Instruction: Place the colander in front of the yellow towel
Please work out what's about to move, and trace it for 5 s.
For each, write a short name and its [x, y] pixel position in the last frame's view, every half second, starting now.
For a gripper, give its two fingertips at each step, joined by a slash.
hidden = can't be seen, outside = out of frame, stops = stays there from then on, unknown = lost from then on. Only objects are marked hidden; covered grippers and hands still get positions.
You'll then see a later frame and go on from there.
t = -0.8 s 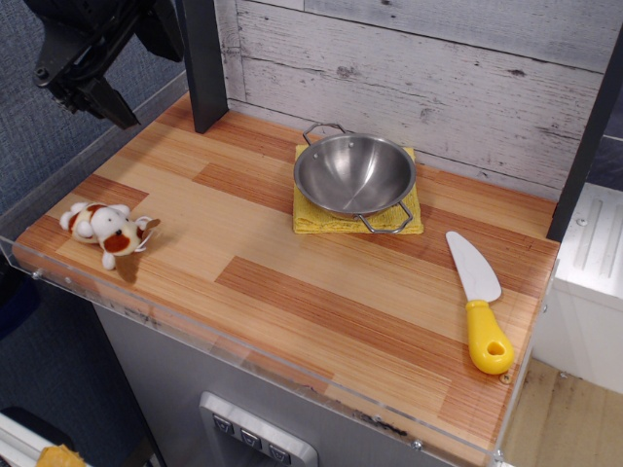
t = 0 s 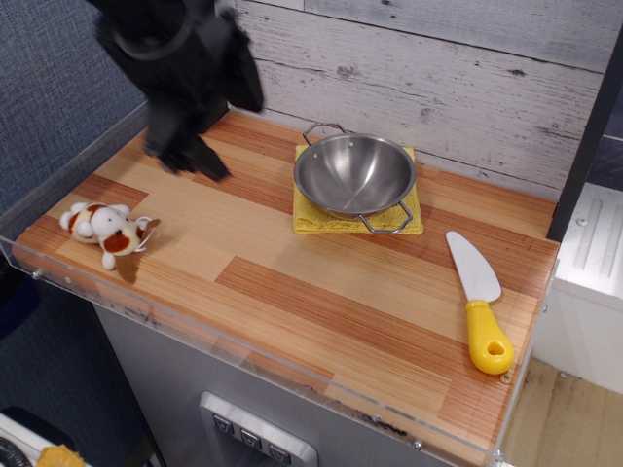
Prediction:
steel two-handled colander: [354, 175] [354, 175] [354, 175] [354, 175] [350, 176] [344, 171] [359, 179] [379, 190] [382, 229] [363, 271] [347, 291]
black robot gripper: [223, 178]/[256, 109] [262, 200]/[295, 137] [302, 223]/[333, 166] [326, 235]/[355, 189] [326, 228]/[341, 202] [321, 217]/[329, 201] [329, 231]/[339, 214] [340, 250]/[352, 233] [335, 294]/[349, 276] [318, 336]/[332, 318] [310, 353]/[322, 336]

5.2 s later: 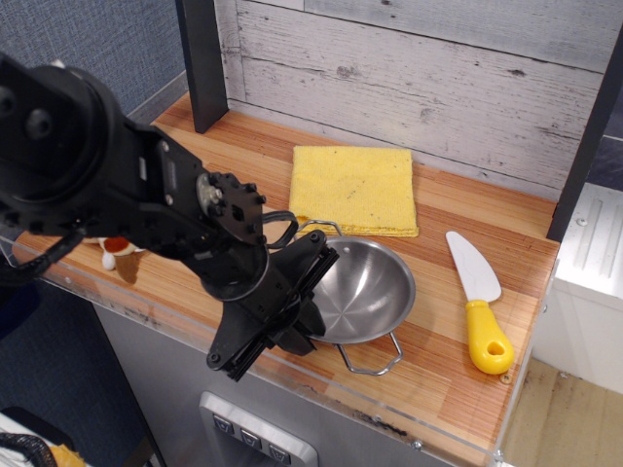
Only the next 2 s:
steel two-handled colander: [345, 290] [335, 293] stops
black robot gripper: [309, 352]/[321, 335] [300, 359]/[321, 329] [295, 358]/[339, 295] [305, 321]/[354, 253] [314, 283]/[370, 212]

